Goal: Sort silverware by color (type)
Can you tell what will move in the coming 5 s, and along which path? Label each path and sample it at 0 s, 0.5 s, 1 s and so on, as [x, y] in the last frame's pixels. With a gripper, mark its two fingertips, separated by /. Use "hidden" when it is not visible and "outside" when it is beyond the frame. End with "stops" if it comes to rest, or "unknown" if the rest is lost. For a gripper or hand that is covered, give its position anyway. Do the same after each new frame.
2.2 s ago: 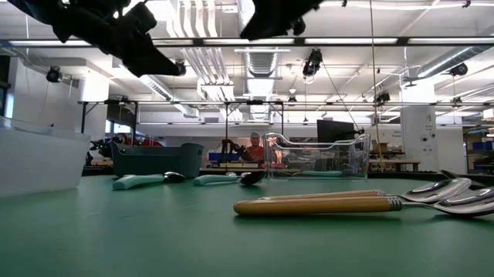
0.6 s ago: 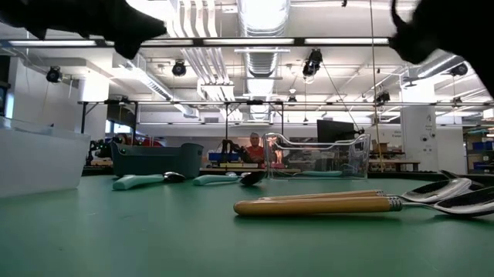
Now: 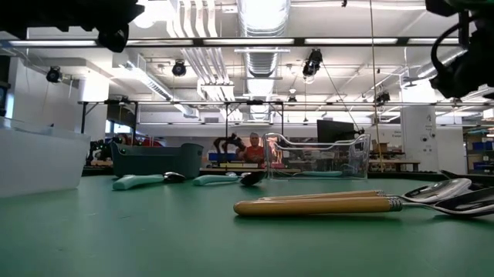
teal-handled metal spoon: hidden hidden hidden hidden [489, 168] [445, 130] [350, 82] [280, 66] [257, 59] [252, 60] [252, 59]
robot's left gripper: [142, 7]/outside outside [134, 0]/outside [134, 0]/outside [134, 1]/outside [148, 1]/outside [184, 25]/[181, 18] [210, 41]/[209, 36] [243, 59]/[244, 51] [254, 76]/[261, 69] [264, 77]/[266, 76]
robot's right gripper: outside outside outside outside outside [426, 121]/[426, 121] [321, 65]/[322, 65] [270, 33]/[270, 34] [253, 31]/[253, 31] [251, 37]/[251, 37] [251, 35]/[252, 36]

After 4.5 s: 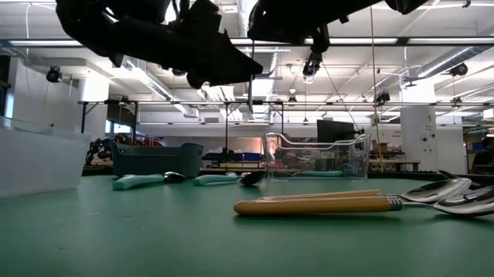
teal-handled metal spoon: [252, 60] [252, 59] [250, 54] [243, 42] [239, 32] [243, 27] [257, 32] [270, 48] stops
robot's left gripper: [254, 76]/[261, 69] [264, 77]/[266, 76] [268, 71]/[268, 71] [261, 40]/[261, 40] [259, 35]/[259, 35] [258, 31]/[257, 28] [250, 55]/[251, 45] [233, 16]/[233, 4] outside outside outside
robot's right gripper: [251, 37]/[251, 37] [251, 35]/[252, 36] [248, 34]/[254, 37] [237, 19]/[247, 28] [236, 13]/[237, 14] [240, 9]/[240, 9] [250, 17]/[250, 17] [260, 43]/[260, 43] stops

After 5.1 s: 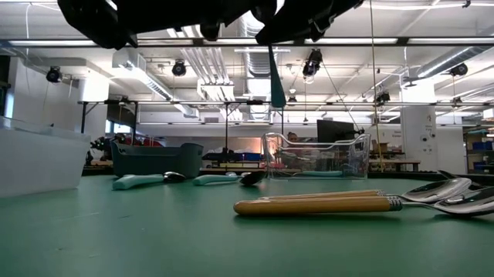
teal-handled metal spoon: [271, 50] [261, 43] [191, 14] [61, 26] [35, 75] [14, 115] [14, 126] hidden hidden hidden hidden
robot's left gripper: outside outside outside [123, 24]/[123, 24] [73, 81]/[73, 81] [40, 119]/[40, 119] [32, 140]/[32, 140] [21, 147]/[21, 147] stops
robot's right gripper: [258, 44]/[259, 45] [256, 38]/[262, 42] [261, 33]/[267, 39] stops

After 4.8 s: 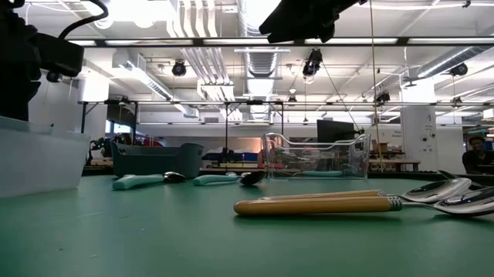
wooden-handled metal spoon: [372, 194] [372, 194] [372, 194] [372, 194] [372, 194] [371, 193] [370, 193] [350, 178] [304, 143] [262, 113] [242, 100]
robot's left gripper: [20, 150]/[21, 150] [47, 116]/[46, 115] [119, 20]/[112, 18] [131, 53]/[125, 53] [164, 14]/[160, 12] [180, 15]/[177, 13] outside outside outside outside [191, 31]/[191, 31]
robot's right gripper: [262, 33]/[268, 41] [267, 39]/[274, 49] [300, 48]/[307, 67] [318, 62]/[329, 88] [359, 108]/[355, 117] [386, 178]/[371, 172] [380, 192]/[367, 183] [373, 202]/[370, 200] [337, 155]/[337, 155] [260, 110]/[260, 110] [251, 104]/[251, 104]

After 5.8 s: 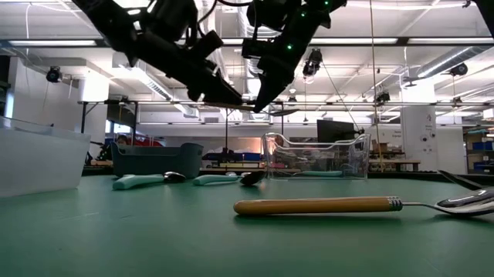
wooden-handled metal spoon: [252, 109] [252, 109] [253, 109] [251, 109] [232, 109] [186, 106] [158, 102] [147, 102] [146, 103] [148, 103] [152, 107]
robot's left gripper: [241, 97]/[242, 102] [250, 105]/[251, 110] [248, 112]/[248, 113] [248, 111]/[248, 112] [234, 107]/[234, 107] [180, 107]/[180, 108] [155, 99]/[155, 99] [143, 102]/[143, 103] [144, 102]/[145, 103] [147, 102]/[148, 103] [152, 107]/[152, 107]
robot's right gripper: [257, 111]/[257, 111] [258, 111]/[258, 111] [259, 112]/[259, 112] [259, 112]/[259, 112] [253, 106]/[255, 106] [237, 78]/[240, 77] [237, 76]/[240, 76] [238, 78]/[240, 77] [239, 79]/[241, 78] [239, 79]/[242, 79] [240, 82]/[243, 81]

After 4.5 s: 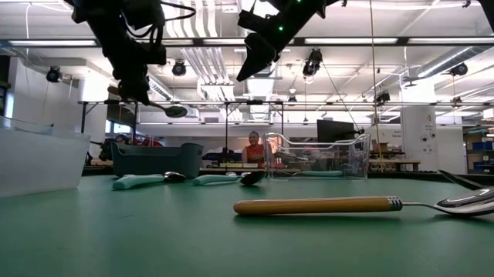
wooden-handled metal spoon: [148, 103] [152, 107] [153, 117] [151, 125] [151, 130] [151, 138] [149, 145] [148, 148] hidden hidden hidden
robot's left gripper: [147, 102]/[148, 103] [152, 107]/[152, 107] [152, 117]/[152, 117] [150, 124]/[150, 125] [149, 129]/[149, 130] [154, 133]/[154, 134] [155, 143]/[154, 144] [155, 149]/[155, 150] [158, 144]/[157, 148] [159, 142]/[159, 149] [160, 137]/[161, 148]
robot's right gripper: [239, 79]/[242, 79] [240, 82]/[243, 81] [241, 83]/[243, 82] [245, 88]/[247, 87] stops

